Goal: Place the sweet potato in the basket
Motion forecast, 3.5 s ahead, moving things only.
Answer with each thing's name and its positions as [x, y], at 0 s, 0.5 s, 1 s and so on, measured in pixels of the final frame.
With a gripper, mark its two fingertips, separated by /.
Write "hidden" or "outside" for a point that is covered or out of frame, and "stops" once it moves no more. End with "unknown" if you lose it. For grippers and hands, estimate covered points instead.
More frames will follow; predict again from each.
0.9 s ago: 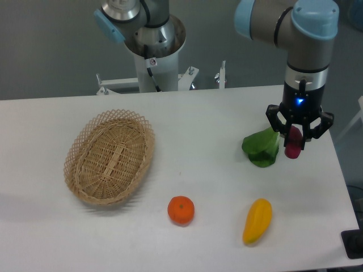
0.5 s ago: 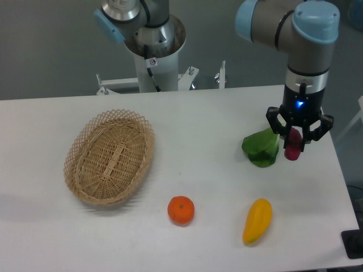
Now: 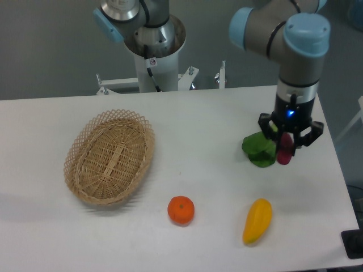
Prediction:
purple sweet potato: [285, 148] [239, 171] [155, 172] [108, 172] [108, 168] [110, 166] [115, 171] [115, 171]
gripper: [292, 145]/[287, 144] [246, 166]/[241, 166] [153, 177]/[148, 177] [100, 165]/[96, 164] [104, 160]/[101, 158] [112, 164]/[94, 151] [141, 168]/[114, 158] [226, 149]/[195, 140]

